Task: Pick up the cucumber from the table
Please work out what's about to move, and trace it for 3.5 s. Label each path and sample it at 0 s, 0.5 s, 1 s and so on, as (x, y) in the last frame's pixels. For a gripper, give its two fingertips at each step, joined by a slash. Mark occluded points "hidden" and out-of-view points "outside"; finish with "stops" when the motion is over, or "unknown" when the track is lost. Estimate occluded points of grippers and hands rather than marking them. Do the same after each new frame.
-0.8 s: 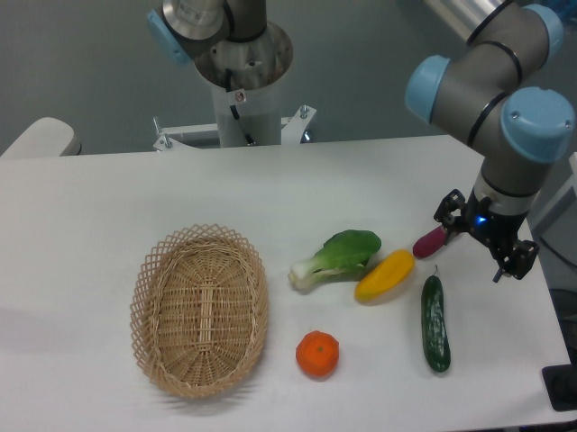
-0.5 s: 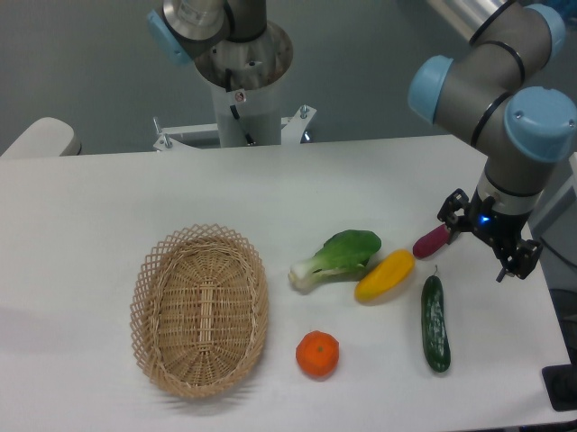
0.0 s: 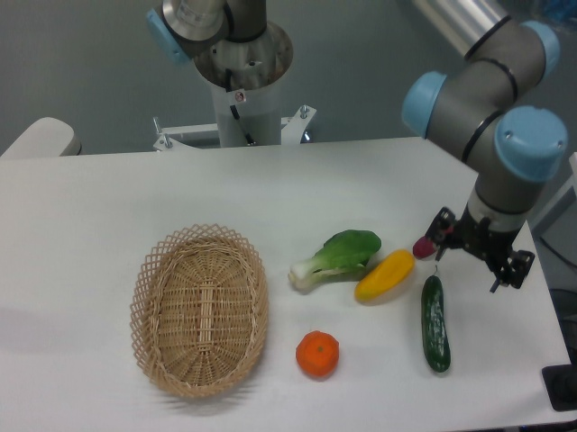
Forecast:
dark green cucumber: (435, 323) (435, 323) (435, 323) (435, 323) (437, 324) (440, 325) (412, 303) (384, 282)
gripper: (492, 283)/(443, 254) (485, 314)/(432, 295) (465, 333)/(414, 317) (458, 336)/(408, 324) (450, 332)/(412, 324) (445, 332)/(426, 328) (448, 325)/(428, 317) (385, 278)/(365, 267)

